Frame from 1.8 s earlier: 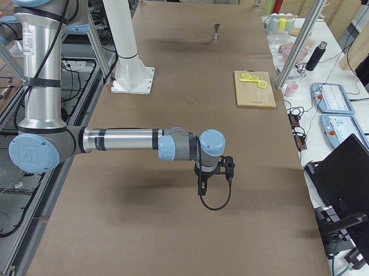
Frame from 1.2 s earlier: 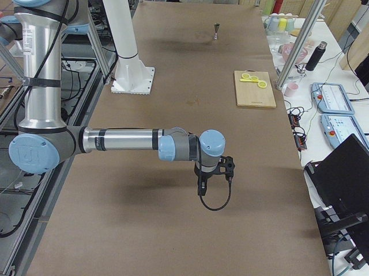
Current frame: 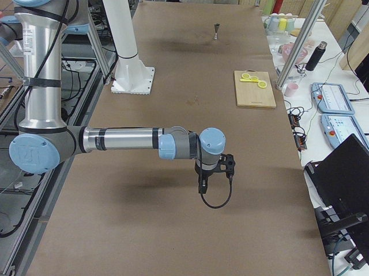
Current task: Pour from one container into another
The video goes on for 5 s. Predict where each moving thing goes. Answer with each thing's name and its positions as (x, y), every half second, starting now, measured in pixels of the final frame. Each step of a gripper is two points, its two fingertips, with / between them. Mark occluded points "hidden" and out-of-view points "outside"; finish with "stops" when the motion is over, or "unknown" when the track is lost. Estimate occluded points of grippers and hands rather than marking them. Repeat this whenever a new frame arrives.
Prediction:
robot's left gripper: outside/(203, 1) outside/(208, 1) outside/(212, 0) outside outside outside/(219, 4) (221, 4)/(221, 11) (221, 7)/(222, 14) (218, 14)/(220, 20) (214, 21)/(216, 27) (214, 27)/(216, 32)
robot's right gripper: (202, 171)/(201, 190) (202, 168)/(202, 188) (204, 162)/(205, 181) (202, 155)/(204, 174) (202, 154)/(205, 172) (203, 154)/(205, 172) (208, 145)/(212, 160) (208, 134)/(214, 148) (199, 134)/(207, 149) (195, 141)/(205, 155) (194, 150)/(206, 162)

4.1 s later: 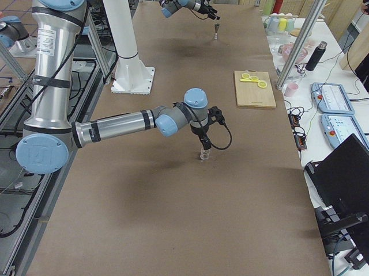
robot's left gripper: (217, 15)/(219, 21) (214, 23)/(216, 29) (214, 28)/(216, 33) (215, 30)/(217, 35) (215, 30)/(218, 35) (217, 29)/(220, 35) (218, 30)/(220, 35) stops
robot's right gripper: (197, 135)/(205, 149) (195, 144)/(205, 157) (195, 150)/(207, 162) (197, 144)/(208, 156) (199, 146)/(209, 158) (199, 148)/(209, 160) (199, 149)/(208, 161) (200, 147)/(209, 159) (200, 149)/(209, 160) (199, 150)/(208, 161) (201, 153)/(207, 159)

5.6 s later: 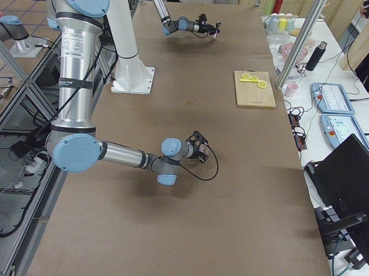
small clear glass cup: (205, 151) (212, 141) (219, 131) hidden hidden hidden hidden hidden hidden hidden hidden
metal jigger: (217, 30) (215, 30) (213, 30) (211, 31) (209, 34) (206, 41) (203, 47) (206, 52) (211, 57) (214, 62) (215, 66)
robot's left gripper: (220, 31)/(220, 32) (220, 29)/(221, 30) (217, 31)/(217, 32) (215, 32)/(215, 34) (213, 37)/(213, 39) (208, 45)/(207, 47) (206, 52)/(204, 53) (209, 58)/(206, 59) (215, 64)/(212, 65) (217, 71)/(214, 72) (217, 75)/(214, 76)
robot's right gripper: (203, 149)/(209, 155) (212, 138)/(218, 143) (216, 130)/(222, 135) (220, 126)/(228, 130) (218, 119)/(225, 124) (219, 120)/(226, 125) (220, 119)/(227, 124) (222, 118)/(229, 123) (221, 108)/(228, 112) (216, 95)/(223, 99) (214, 90)/(222, 93)

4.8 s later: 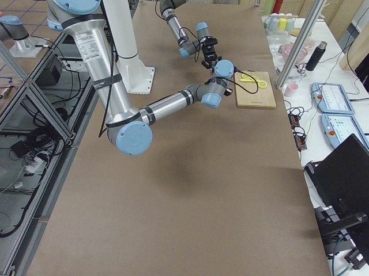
small clear glass cup: hidden hidden (215, 79) (208, 77) (203, 76) (205, 75) (206, 74) (206, 73) (204, 73) stops
metal jigger: (215, 66) hidden hidden hidden hidden hidden hidden (203, 77) stops
robot's left gripper: (217, 74)/(214, 75) (217, 76)/(214, 77) (214, 80)/(211, 80) (212, 81)/(208, 82) (211, 81)/(208, 82) (210, 81)/(207, 82) (207, 82)/(204, 82) stops
robot's right gripper: (214, 92)/(222, 95) (213, 86)/(221, 88) (210, 81)/(218, 83) (204, 80)/(212, 81) (198, 80)/(206, 81) (199, 81)/(207, 82) (202, 80)/(211, 81) (201, 78)/(209, 79) (200, 78)/(208, 79) (198, 78)/(206, 79) (196, 77)/(204, 78)

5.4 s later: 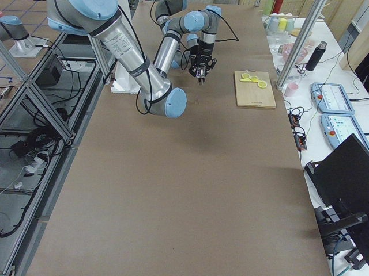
small clear glass cup: (201, 72) (200, 72) (200, 72) (200, 72) (200, 72) (200, 71) (200, 70) (202, 76) (208, 89) (215, 102) (213, 116)
robot's left gripper: (204, 82)/(201, 82) (203, 82)/(200, 83) (202, 82)/(199, 83) (201, 82)/(198, 83) (201, 82)/(198, 83) (202, 82)/(198, 82) (202, 82)/(198, 82) (202, 81)/(198, 82) (202, 80)/(198, 81) (201, 75)/(198, 76) (204, 66)/(201, 66)
robot's right gripper: (196, 76)/(204, 77) (196, 75)/(204, 77) (195, 75)/(203, 77) (195, 76)/(203, 77) (195, 75)/(203, 77) (196, 74)/(204, 75) (195, 73)/(203, 75) (198, 76)/(206, 77) (206, 84)/(215, 86) (210, 104)/(219, 106) (207, 120)/(216, 122)

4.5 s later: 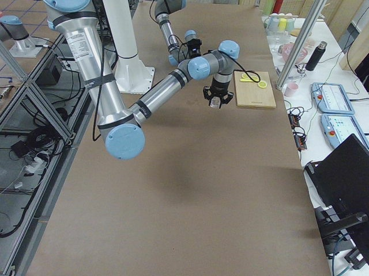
small clear glass cup: (216, 102) (213, 117) (211, 131) (215, 136) (219, 142) (222, 147) (220, 148) (218, 149) (217, 149) stops
metal jigger: hidden hidden (202, 53) (202, 44) (201, 34) (201, 25) (204, 25) (207, 25) (209, 27) (210, 29) (212, 30)
robot's left gripper: (201, 75)/(198, 75) (204, 65)/(201, 66) (203, 54)/(200, 55) (201, 41)/(198, 42) (200, 32)/(197, 33) (205, 29)/(203, 30) (208, 27)/(207, 28) (212, 27)/(211, 29) (214, 29)/(213, 30) (215, 31)/(214, 33) (217, 33)/(217, 34)
robot's right gripper: (210, 105)/(219, 107) (206, 121)/(215, 123) (209, 136)/(218, 139) (213, 149)/(222, 152) (218, 152)/(226, 156) (217, 149)/(225, 153) (213, 148)/(220, 152) (212, 149)/(219, 153) (211, 150)/(219, 154) (211, 150)/(218, 154) (208, 149)/(220, 156)

